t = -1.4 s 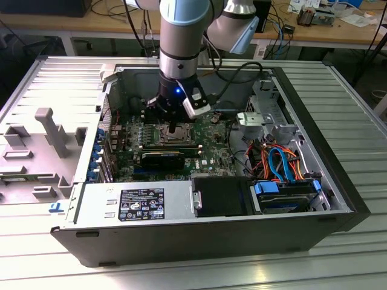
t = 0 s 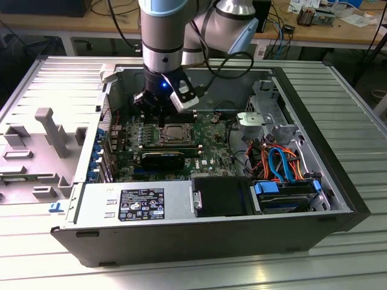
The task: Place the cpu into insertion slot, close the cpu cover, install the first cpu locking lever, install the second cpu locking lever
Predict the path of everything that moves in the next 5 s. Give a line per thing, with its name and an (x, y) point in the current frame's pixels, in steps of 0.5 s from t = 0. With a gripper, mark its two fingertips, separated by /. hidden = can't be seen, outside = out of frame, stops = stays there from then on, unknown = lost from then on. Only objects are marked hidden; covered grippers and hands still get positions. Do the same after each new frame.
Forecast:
gripper: (162, 124)/(162, 124) (158, 124)/(158, 124) (156, 123)/(156, 123) (154, 122)/(154, 122) (153, 119)/(153, 119) (153, 117)/(152, 117) (152, 114)/(151, 114) (151, 112)/(151, 112) (150, 110)/(150, 110) stops

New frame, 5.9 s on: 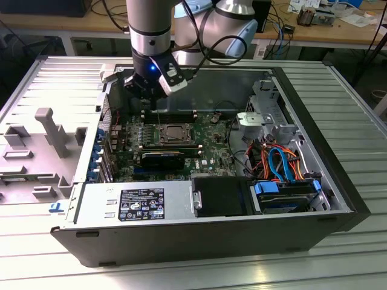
metal cpu locking lever: (158, 114) (160, 114) (163, 114) (167, 116) (171, 118) stops
gripper: (154, 107)/(154, 107) (157, 108)/(157, 108) (160, 107)/(160, 107) (161, 108)/(161, 108) (161, 109)/(161, 109) (162, 112)/(161, 112) (162, 114)/(162, 114) (163, 117)/(163, 117) (164, 118)/(164, 118) stops

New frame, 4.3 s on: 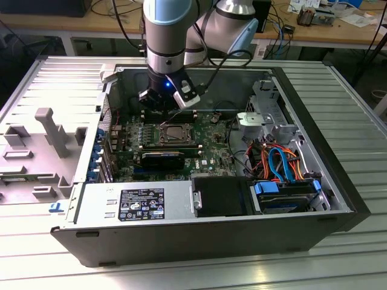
metal cpu locking lever: (171, 118) (171, 119) (172, 120) (172, 121) (173, 122) stops
gripper: (165, 118)/(165, 118) (165, 119)/(165, 119) (167, 120)/(167, 120) (170, 121)/(170, 121) (172, 121)/(172, 121) (175, 121)/(175, 121) (178, 122)/(177, 122) (179, 122)/(179, 122) stops

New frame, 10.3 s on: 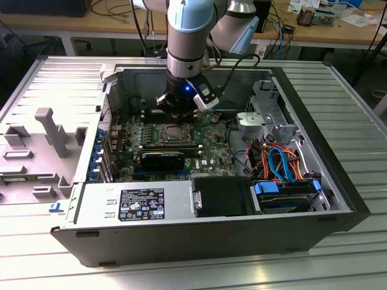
gripper: (179, 122)/(179, 122) (180, 122)/(180, 122) (181, 122)/(181, 122) (181, 119)/(181, 119) (181, 119)/(181, 119) (182, 122)/(182, 122) (182, 125)/(182, 125) (183, 126)/(182, 126) (184, 127)/(183, 127) (185, 129)/(185, 129) (185, 130)/(185, 130)

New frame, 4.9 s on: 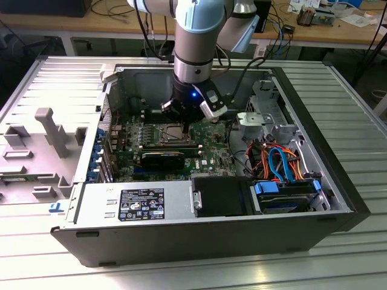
gripper: (185, 130)/(185, 130) (185, 129)/(185, 129) (185, 128)/(185, 128) (185, 128)/(185, 128) (185, 128)/(185, 128) (186, 130)/(185, 130) (188, 133)/(188, 133) (190, 137)/(190, 137) (190, 141)/(190, 141) (189, 142)/(188, 142) (187, 143)/(187, 143)

